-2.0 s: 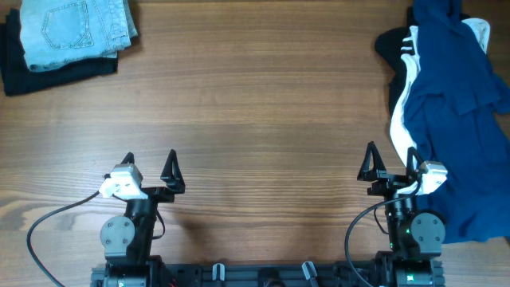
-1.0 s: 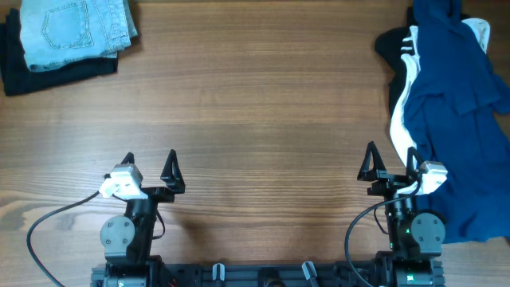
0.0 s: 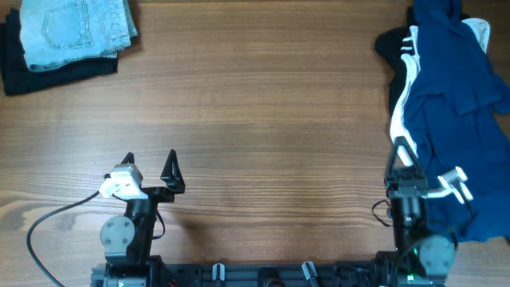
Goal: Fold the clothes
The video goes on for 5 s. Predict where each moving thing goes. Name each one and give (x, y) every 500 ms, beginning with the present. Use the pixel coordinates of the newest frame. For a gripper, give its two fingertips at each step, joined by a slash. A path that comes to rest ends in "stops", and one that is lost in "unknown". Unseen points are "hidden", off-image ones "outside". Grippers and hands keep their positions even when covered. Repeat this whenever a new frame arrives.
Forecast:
blue polo shirt: (458, 132) (458, 132) (458, 132) (458, 132) (457, 130) (397, 99) (334, 92) (297, 92) stops
robot's left gripper: (130, 154)/(170, 150) (130, 154)/(170, 150) (130, 154)/(170, 150) (130, 154)/(170, 150) (130, 154)/(170, 150) (130, 154)/(170, 150) (130, 154)/(170, 150) (129, 154)/(169, 150) (142, 129)/(185, 139) (215, 102)/(248, 112) (211, 102)/(238, 108)
robot's right gripper: (400, 139)/(399, 137) (406, 51)/(451, 64) (427, 24)/(470, 33) (438, 74)/(468, 89) (455, 80)/(455, 80) (359, 8)/(359, 8) (203, 86)/(220, 81) (296, 66)/(331, 70) (298, 61)/(337, 65) (299, 62)/(338, 67) (300, 71)/(339, 76)

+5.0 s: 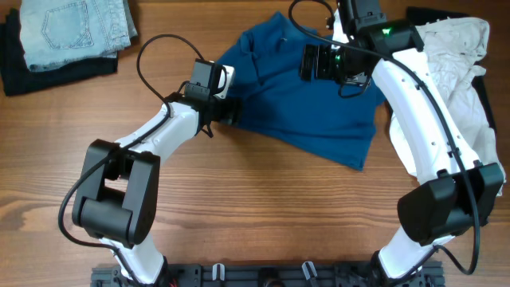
blue polo shirt: (297, 92) (293, 91) (260, 97) (234, 102) (236, 103) (241, 110) (246, 134) (247, 135) (248, 135) (245, 134) (230, 132)
robot's left gripper: (211, 102)/(238, 108) (182, 93)/(182, 93) (92, 123)/(92, 123) (95, 124)/(95, 124) (96, 125)/(96, 125) (90, 135)/(90, 134) (80, 167)/(108, 131) (138, 80)/(168, 61) (164, 72)/(194, 66) (169, 75)/(169, 75) (109, 91)/(109, 91)
robot's right gripper: (300, 71)/(339, 76) (303, 89)/(338, 94) (291, 141)/(323, 146) (284, 169)/(316, 171) (303, 171)/(303, 171) (346, 163)/(346, 163) (331, 152)/(369, 172) (321, 110)/(355, 121) (316, 111)/(351, 119) (330, 104)/(341, 107) (313, 112)/(334, 119)

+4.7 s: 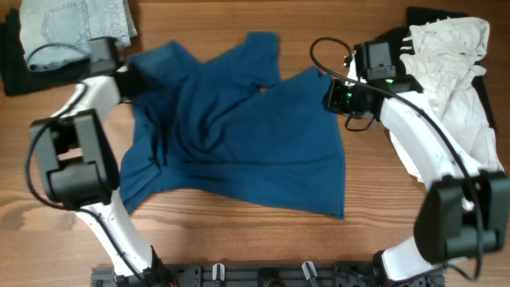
blue polo shirt: (237, 132) (225, 133) (221, 134) (221, 134) (233, 127) (243, 117) (245, 114) stops
robot's left gripper: (130, 83)/(130, 83) (89, 100)/(90, 99) (69, 110)/(87, 80) (80, 113)/(98, 83) (82, 115)/(100, 85) (83, 117)/(101, 87) (85, 120)/(102, 90) (87, 124)/(104, 93) stops
robot's right gripper: (323, 101)/(338, 105) (321, 109)/(343, 116) (326, 75)/(347, 83) (326, 81)/(342, 89) (346, 62)/(346, 62) (381, 17)/(407, 39) (342, 108)/(380, 126) (331, 180)/(364, 199) (335, 165)/(365, 186) (350, 169)/(378, 195) (354, 165)/(371, 182)

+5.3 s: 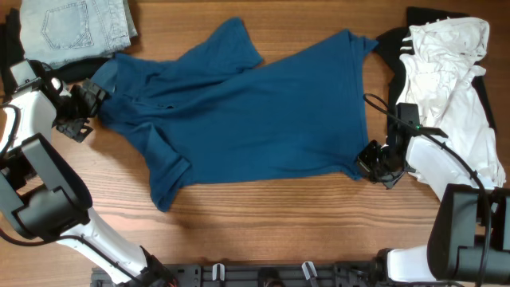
blue polo shirt: (245, 113) (253, 130) (261, 134) (261, 134) (261, 134) (261, 134) (252, 128) (237, 117) stops
robot's left gripper: (88, 126)/(106, 96) (78, 117)/(98, 86) (89, 114)/(111, 86) (195, 52)/(206, 48) (205, 55)/(205, 55) (206, 68)/(206, 68) (184, 49)/(186, 48) (138, 25)/(170, 9) (119, 94)/(157, 72) (181, 159)/(217, 144) (188, 185)/(219, 174)
robot's right gripper: (361, 174)/(362, 175) (390, 200)/(390, 200) (388, 170)/(411, 204) (361, 146)/(385, 172) (364, 137)/(384, 157) (340, 139)/(361, 156) (340, 143)/(361, 160) (338, 142)/(364, 163) (353, 113)/(384, 135) (356, 108)/(387, 130) (357, 108)/(389, 130)

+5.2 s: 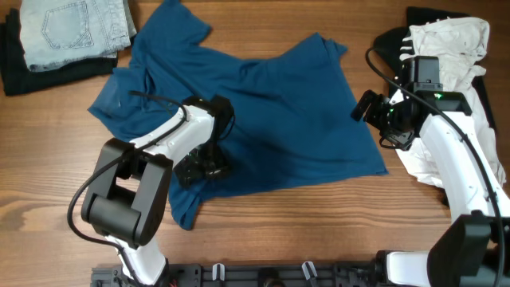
blue polo shirt: (235, 116) (235, 116) (235, 116) (235, 116) (235, 116) (235, 116) (235, 116) (245, 121) (263, 129) (272, 120) (278, 114)
robot's left gripper: (185, 187)/(214, 178) (183, 185)/(205, 178) (184, 182)/(191, 179) (186, 181)/(189, 180) (186, 181)/(189, 180) (186, 181)/(189, 180) (188, 181)/(188, 181) (183, 167)/(183, 167) (109, 132)/(109, 132) outside outside
robot's right gripper: (353, 114)/(385, 135) (352, 121)/(384, 141) (348, 146)/(379, 166) (358, 155)/(384, 177) (366, 152)/(388, 176) (375, 161)/(398, 185) (381, 166)/(382, 166) (398, 138)/(398, 138) (494, 84)/(494, 85) outside (384, 1)/(386, 3)

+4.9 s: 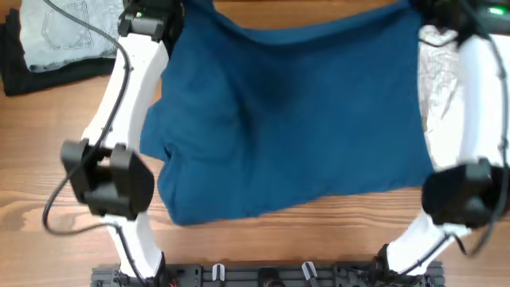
robot's left gripper: outside (129, 10)/outside (130, 98)/(172, 83) (119, 174)/(162, 148) (168, 228)/(197, 204) (169, 223)/(197, 200) (180, 210)/(180, 210) (135, 138)/(145, 126) (144, 187)/(172, 159) (183, 202)/(215, 189) (175, 195)/(201, 186)
robot's right gripper: outside outside/(379, 19) (360, 30)/(402, 50) (354, 55)/(397, 73) (353, 47)/(397, 64) (353, 47)/(397, 63) (353, 46)/(397, 62) (327, 80)/(364, 94) (329, 101)/(365, 116) stops

